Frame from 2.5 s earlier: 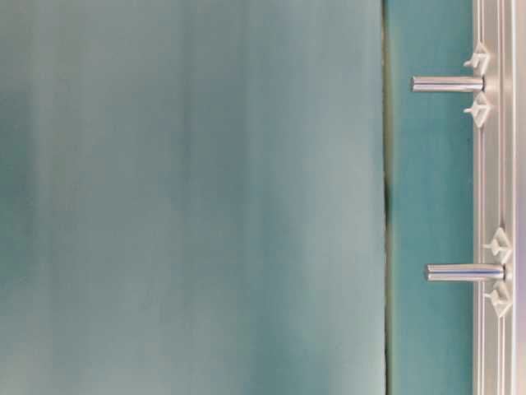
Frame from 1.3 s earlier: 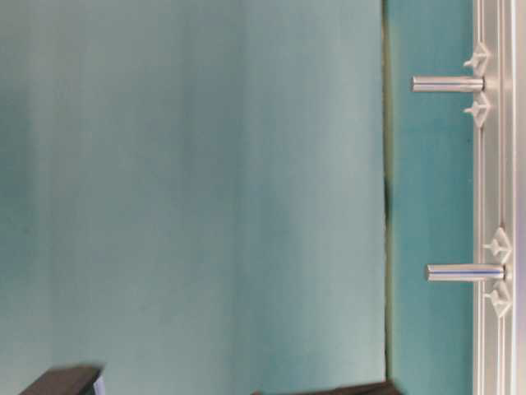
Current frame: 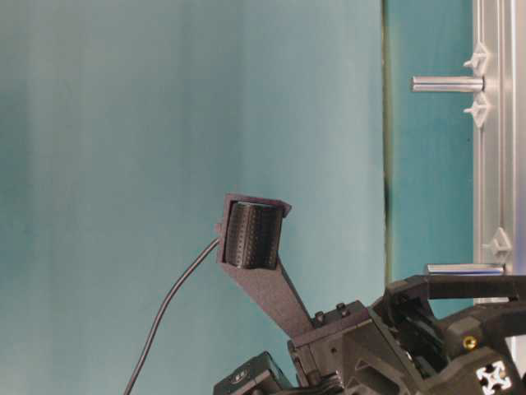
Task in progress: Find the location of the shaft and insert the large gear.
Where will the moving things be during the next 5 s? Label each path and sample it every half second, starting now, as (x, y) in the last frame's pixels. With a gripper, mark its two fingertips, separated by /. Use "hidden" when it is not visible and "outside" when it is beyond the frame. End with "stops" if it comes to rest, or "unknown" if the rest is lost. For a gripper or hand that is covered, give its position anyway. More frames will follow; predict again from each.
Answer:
large blue gear: hidden hidden hidden hidden hidden hidden hidden (306, 98) (322, 86) (382, 86) (378, 75)
black robot gripper: outside outside outside outside outside outside outside (290, 90)/(283, 100) (311, 80)/(303, 91) (376, 80)/(365, 91) (370, 63)/(360, 76)

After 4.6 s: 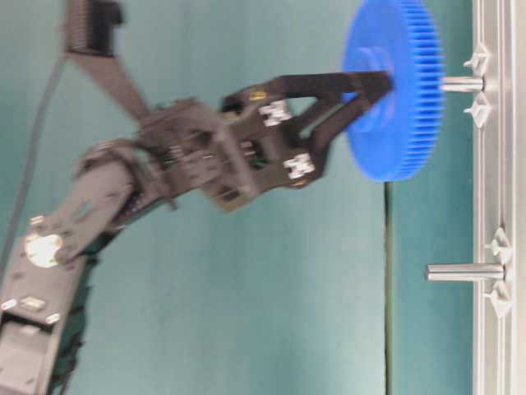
large blue gear: (394, 86) (375, 73) (367, 87) (398, 86) (411, 78) (414, 73) (415, 81) (409, 80) (413, 82) (417, 82) (439, 83)
black robot gripper: (389, 81)/(376, 91) (367, 59)/(357, 73) (358, 72)/(349, 86) (392, 69)/(381, 88) (406, 55)/(393, 80) (410, 45)/(397, 75) (408, 58)/(397, 82) (401, 59)/(391, 83) (405, 64)/(395, 84) (406, 67)/(396, 86) (418, 92)/(405, 101)

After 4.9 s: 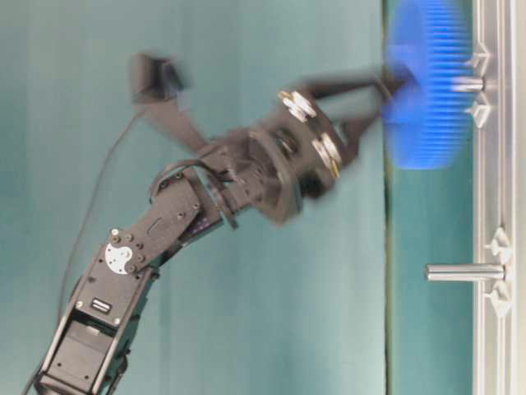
large blue gear: (427, 82) (468, 83) stops
black robot gripper: (409, 77)/(398, 89) (430, 124)/(414, 128) (380, 115)/(369, 119) (303, 148)/(298, 146) (256, 208)/(251, 202) (241, 265)/(236, 257) (250, 279)/(249, 268) (255, 281)/(255, 270) stops

